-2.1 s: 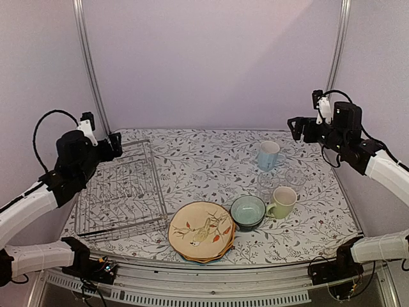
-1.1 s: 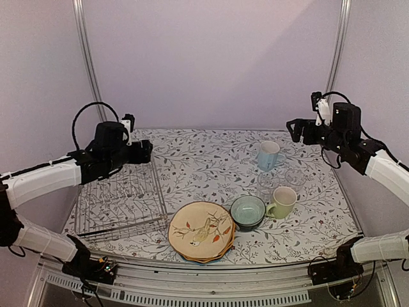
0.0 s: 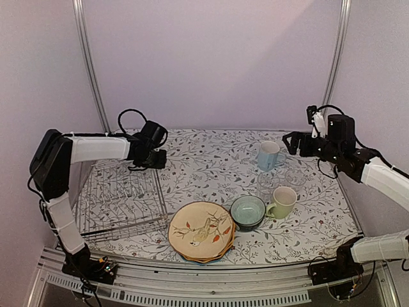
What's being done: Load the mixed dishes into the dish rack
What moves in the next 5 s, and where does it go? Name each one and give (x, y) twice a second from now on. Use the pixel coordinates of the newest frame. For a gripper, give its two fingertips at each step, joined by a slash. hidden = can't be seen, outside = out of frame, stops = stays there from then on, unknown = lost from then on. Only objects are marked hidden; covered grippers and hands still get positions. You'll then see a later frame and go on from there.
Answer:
wire dish rack: (121, 191) (125, 177) (131, 170) (138, 166) stops
robot's left gripper: (155, 162)/(161, 162) (167, 155)/(167, 155) (176, 149)/(176, 149) (180, 145)/(183, 145) (175, 150)/(193, 147) (173, 151)/(195, 155) (170, 200)/(189, 205) (161, 208)/(181, 213) (168, 191)/(188, 196) (174, 187)/(195, 194) (177, 184)/(198, 192)
robot's right gripper: (283, 138)/(304, 138) (282, 140)/(302, 140) (279, 142)/(299, 142) (269, 152)/(288, 150) (248, 168)/(266, 160) (217, 209)/(227, 199) (217, 215)/(222, 209) (217, 210)/(224, 203) (266, 156)/(277, 153) (278, 142)/(288, 142) (272, 145)/(278, 145)

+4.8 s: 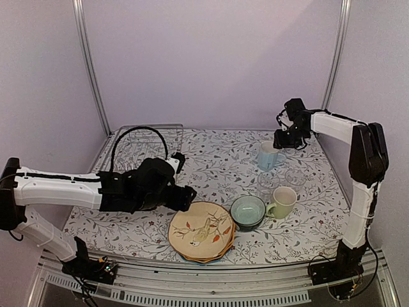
light blue mug: (269, 156) (269, 156) (267, 154) (240, 124) (223, 125) (216, 126) (214, 128) (180, 126) (141, 125) (135, 134) (131, 142)
robot's left gripper: (175, 187)/(196, 194) (178, 179)/(200, 187) (174, 169)/(198, 174) (179, 151)/(198, 151) (198, 140)/(203, 140) (205, 133)/(205, 135) (210, 129)/(210, 133) (180, 130)/(188, 130) (123, 123)/(140, 120) (119, 130)/(136, 129) (123, 140)/(139, 140)
robot's right gripper: (274, 146)/(284, 145) (273, 147)/(277, 147) (275, 147)/(276, 147) (251, 117)/(252, 117) (229, 124)/(230, 125) (224, 121)/(224, 122) (220, 126)/(220, 127) (232, 118)/(234, 128) (235, 126)/(241, 133) (236, 137)/(243, 143) (236, 142)/(243, 148)

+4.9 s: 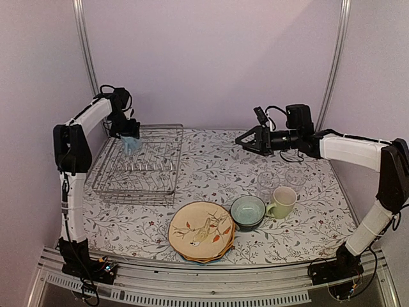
clear glass: (294, 181) (294, 181) (294, 181) (294, 181) (294, 181) (294, 181) (294, 180) (293, 148) (248, 136) (213, 127) (212, 127)
robot's left gripper: (122, 138)/(138, 138) (123, 140)/(139, 139) (122, 139)/(141, 138) (119, 138)/(139, 138) (121, 120)/(144, 118) (131, 143)/(155, 144) (135, 144)/(158, 145) (138, 142)/(160, 142) (165, 138)/(175, 134) (191, 136)/(193, 137) (202, 134)/(199, 138)
robot's right gripper: (236, 142)/(243, 147) (237, 144)/(244, 150) (237, 146)/(244, 151) (248, 147)/(262, 151) (288, 161)/(309, 164) (301, 175)/(314, 177) (303, 179)/(305, 180) (305, 150)/(306, 150) (252, 120)/(252, 120) (222, 124)/(222, 124) (222, 121)/(222, 121)

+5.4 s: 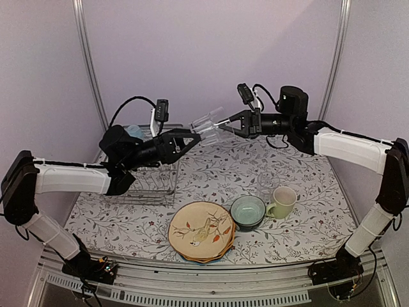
clear glass: (211, 127) (212, 131) (182, 131) (146, 129) (148, 137) (148, 140) (147, 140) (150, 139) (155, 138) stops
robot's left gripper: (203, 133)/(200, 137) (205, 133)/(203, 134) (155, 117)/(164, 115) (131, 126)/(146, 125) (144, 135)/(158, 136) (144, 138)/(157, 139) (141, 137)/(156, 138) (139, 137)/(159, 138) (143, 109)/(165, 109) (150, 125)/(172, 126) (154, 126)/(177, 128)
robot's right gripper: (219, 126)/(219, 126) (219, 128)/(219, 129) (231, 128)/(235, 135) (232, 134)/(237, 139) (232, 141)/(238, 145) (233, 148)/(239, 152) (233, 149)/(240, 153) (242, 152)/(254, 155) (275, 169)/(292, 170) (288, 191)/(300, 191) (293, 199)/(294, 199)

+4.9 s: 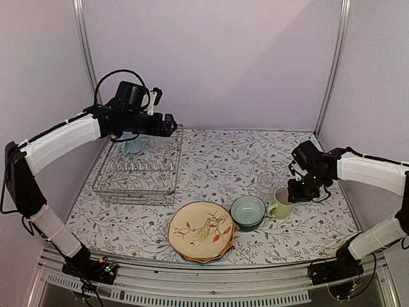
light green mug: (282, 203) (293, 165) (243, 147) (215, 139) (212, 143) (209, 144) (191, 141) (166, 129) (165, 133) (167, 139) (168, 145)
robot's left gripper: (154, 125)/(176, 127) (156, 134)/(178, 136) (177, 144)/(184, 138) (199, 149)/(196, 138) (210, 153)/(203, 141) (209, 152)/(204, 143) (181, 142)/(184, 134) (150, 127)/(166, 124) (153, 127)/(169, 128) (158, 135)/(174, 138) (160, 138)/(175, 141)
robot's right gripper: (290, 199)/(295, 199) (304, 164)/(306, 164) (250, 142)/(251, 142) (222, 135)/(222, 135) (217, 142)/(218, 142) (216, 144)/(217, 144) (227, 138)/(232, 139) (231, 142)/(238, 142) (232, 150)/(240, 150) (235, 156)/(244, 155) (239, 162)/(250, 162)

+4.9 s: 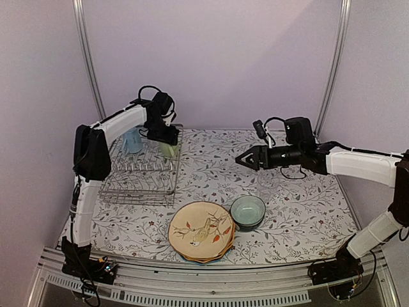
clear glass: (267, 185) (267, 185) (267, 185) (267, 185) (267, 185) (267, 185) (265, 184) (250, 151) (222, 130) (212, 133) (208, 138)
robot's left gripper: (159, 140)/(174, 143) (161, 137)/(176, 140) (160, 136)/(177, 139) (158, 128)/(178, 131) (152, 108)/(175, 110) (155, 127)/(179, 133) (145, 141)/(170, 145) (148, 152)/(168, 150) (177, 149)/(183, 143) (199, 144)/(196, 140) (207, 141)/(203, 138)
robot's right gripper: (237, 160)/(246, 160) (246, 164)/(258, 163) (249, 172)/(262, 171) (251, 181)/(265, 180) (263, 187)/(278, 185) (274, 176)/(286, 174) (275, 179)/(276, 179) (264, 145)/(265, 145) (229, 127)/(229, 127) (221, 130)/(221, 130) (215, 137)/(215, 137)

